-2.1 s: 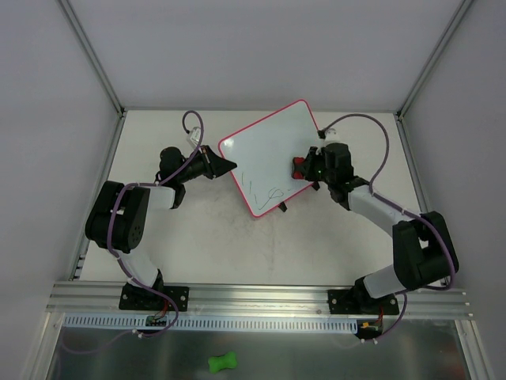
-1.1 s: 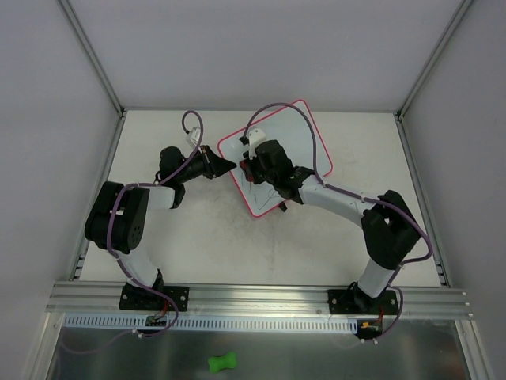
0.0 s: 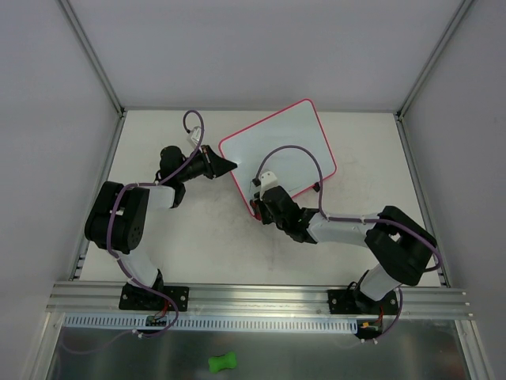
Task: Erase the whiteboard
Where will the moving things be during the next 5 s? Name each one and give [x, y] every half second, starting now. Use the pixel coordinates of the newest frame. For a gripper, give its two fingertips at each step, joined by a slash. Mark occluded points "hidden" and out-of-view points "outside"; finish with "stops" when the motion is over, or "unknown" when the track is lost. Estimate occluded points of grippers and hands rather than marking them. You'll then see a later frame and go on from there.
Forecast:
red bone-shaped eraser: [256, 208] [253, 193] [255, 174] [263, 190] [263, 194] [262, 202] [272, 188] [289, 181] [274, 190] [270, 192] [282, 185]
right gripper: [254, 207]/[261, 207] [248, 192]/[257, 191] [252, 174]/[260, 172] [260, 191]/[268, 189] [260, 195]/[268, 194] [260, 203]/[267, 201] [269, 188]/[277, 188] [286, 180]/[294, 182] [271, 190]/[279, 190] [267, 192]/[275, 192] [279, 184]/[287, 186]

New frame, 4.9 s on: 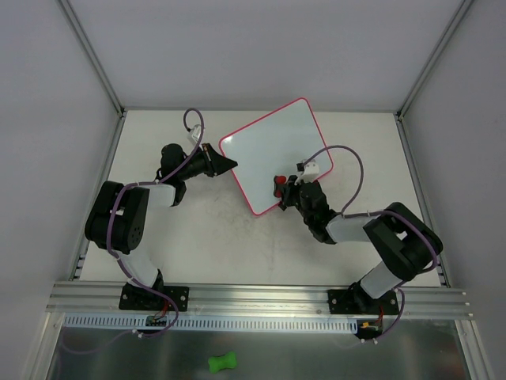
red bone-shaped eraser: [279, 187] [293, 179] [306, 174] [300, 176] [282, 183] [267, 194] [260, 202] [276, 180] [273, 184] [282, 189] [291, 181]
right gripper: [276, 186]/[284, 187] [290, 177]/[298, 180] [303, 173]/[310, 177] [297, 175]/[304, 178] [279, 184]/[287, 184] [264, 195]/[272, 193] [258, 203]/[265, 200] [273, 181]/[281, 180] [270, 185]/[278, 184] [279, 189]/[287, 188] [288, 180]/[296, 181]

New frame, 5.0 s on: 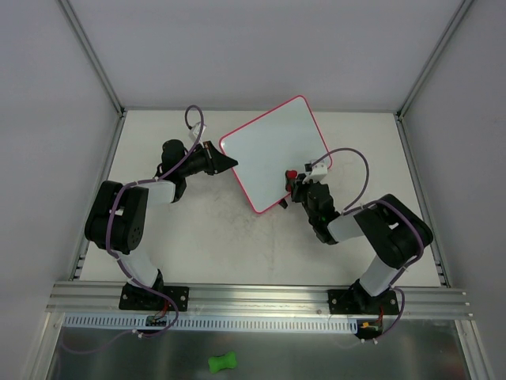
red bone-shaped eraser: [291, 181] [291, 180] [284, 183] [291, 171] [294, 193] [297, 226] stops
left gripper: [238, 163]/[236, 165] [238, 163]/[236, 165] [238, 162]/[236, 165] [239, 163]/[236, 165] [239, 163]/[236, 165] [239, 163]/[236, 165] [241, 165]/[233, 166] [240, 167]/[231, 167] [236, 167]/[225, 168] [228, 193]/[220, 193] [217, 206]/[211, 207]
right gripper: [288, 180]/[296, 181] [288, 180]/[296, 180] [281, 183]/[289, 183] [288, 171]/[296, 171] [291, 193]/[299, 193] [293, 226]/[302, 224] [289, 229]/[305, 226] [289, 229]/[306, 226] [292, 225]/[308, 222] [302, 222]/[318, 221] [311, 226]/[327, 227]

